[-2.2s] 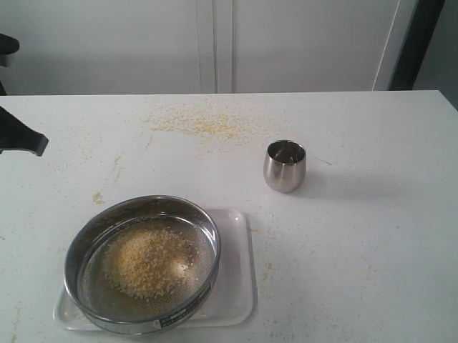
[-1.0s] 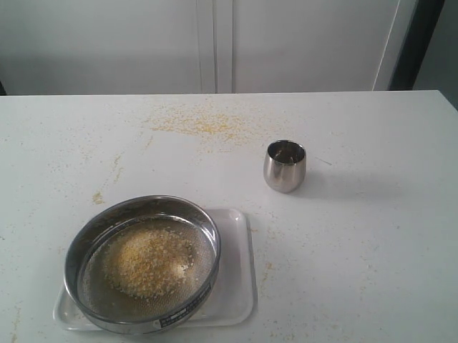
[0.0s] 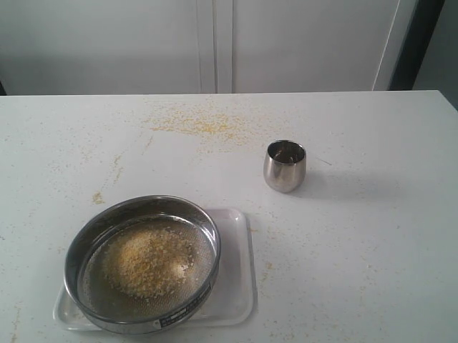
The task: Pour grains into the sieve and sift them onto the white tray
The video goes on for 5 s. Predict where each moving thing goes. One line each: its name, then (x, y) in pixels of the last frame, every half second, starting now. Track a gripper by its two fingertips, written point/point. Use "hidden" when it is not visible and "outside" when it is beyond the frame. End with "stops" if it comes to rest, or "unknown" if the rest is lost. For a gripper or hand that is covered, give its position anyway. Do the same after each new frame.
round metal sieve: (142, 264) (142, 264) (142, 264) (142, 264) (142, 264) (142, 264) (142, 264) (144, 265) (154, 264) (172, 232) (167, 231)
robot's right gripper: outside (358, 201)/(358, 201) (249, 205)/(249, 205) (214, 207)/(214, 207) (194, 217)/(225, 199) (201, 238)/(230, 220) (202, 244)/(226, 230) (203, 244)/(223, 232) (210, 239)/(212, 238) (226, 202)/(228, 201) (223, 199)/(226, 198)

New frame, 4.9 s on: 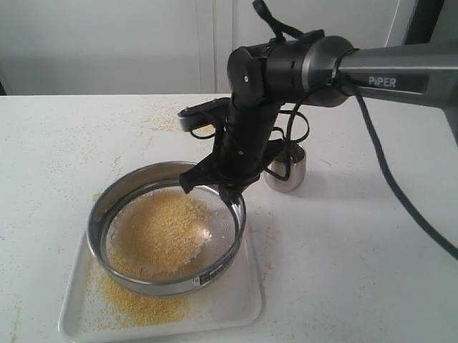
round metal sieve: (167, 228) (170, 243) (171, 253) (162, 240) (154, 237) (147, 242) (160, 220) (153, 212) (158, 203) (156, 195) (157, 205)
robot's right gripper: (221, 200)/(224, 199) (221, 204)/(223, 202) (227, 203)/(230, 202) (207, 204)/(209, 203) (212, 206)/(215, 205) (205, 195)/(208, 194) (217, 198)/(219, 197) (211, 190)/(214, 189) (212, 181)/(215, 180) (216, 184)/(218, 182) (207, 190)/(209, 189)

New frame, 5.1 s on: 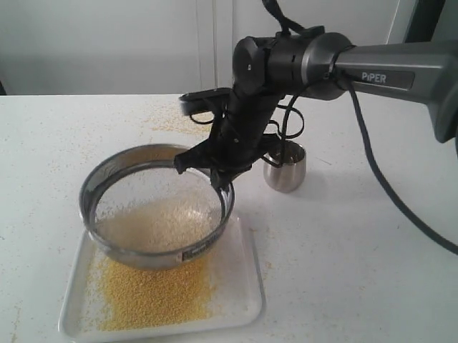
round metal sieve: (157, 207) (157, 215) (157, 231) (160, 208) (154, 230) (158, 222) (140, 234) (147, 231) (160, 224) (174, 218) (178, 221)
robot's right gripper: (211, 187)/(214, 186) (202, 187)/(204, 186) (212, 192)/(215, 191) (214, 181)/(217, 180) (211, 193)/(213, 192) (217, 180)/(220, 179) (211, 178)/(213, 177) (210, 189)/(212, 188) (220, 182)/(223, 181) (212, 199)/(214, 197) (233, 183)/(236, 182)

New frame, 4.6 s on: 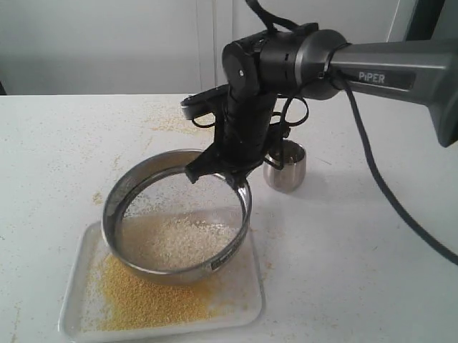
round metal sieve: (177, 217) (179, 222) (173, 227) (154, 235) (141, 236) (148, 225) (155, 222) (158, 245) (160, 234) (163, 221) (162, 237)
robot's right gripper: (226, 185)/(228, 184) (216, 197)/(219, 195) (191, 201)/(193, 200) (216, 168)/(218, 167) (221, 177)/(223, 176) (212, 200)/(215, 198) (206, 191)/(209, 190) (217, 193)/(219, 192) (211, 200)/(213, 199) (209, 201)/(211, 200) (214, 193)/(216, 192)

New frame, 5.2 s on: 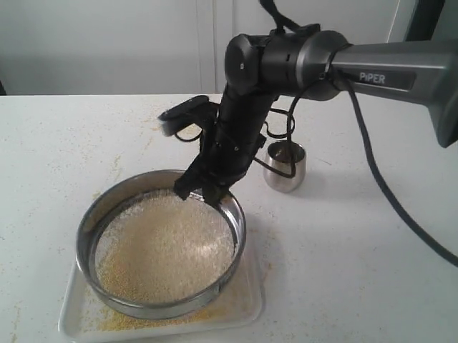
round metal sieve: (161, 244) (167, 205) (166, 220) (165, 242) (229, 229) (319, 224) (357, 248) (345, 245) (337, 247) stops
robot's right gripper: (209, 194)/(211, 193) (219, 185)/(221, 184) (212, 198)/(214, 197) (210, 193)/(212, 191) (267, 173)/(269, 172) (363, 189)/(366, 188) (402, 221)/(404, 220) (394, 224)/(397, 224) (382, 235)/(385, 234) (370, 233)/(393, 229) (392, 188)/(401, 186)

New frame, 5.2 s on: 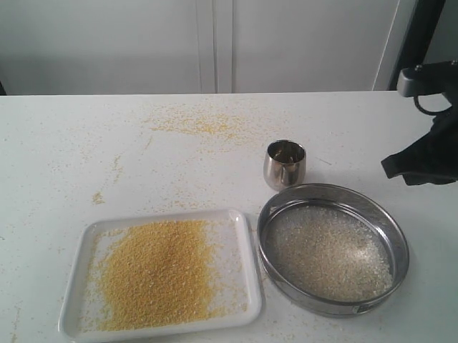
robot's right gripper: (406, 177)/(406, 177) (442, 128)/(442, 128) outside outside outside outside outside outside outside stops

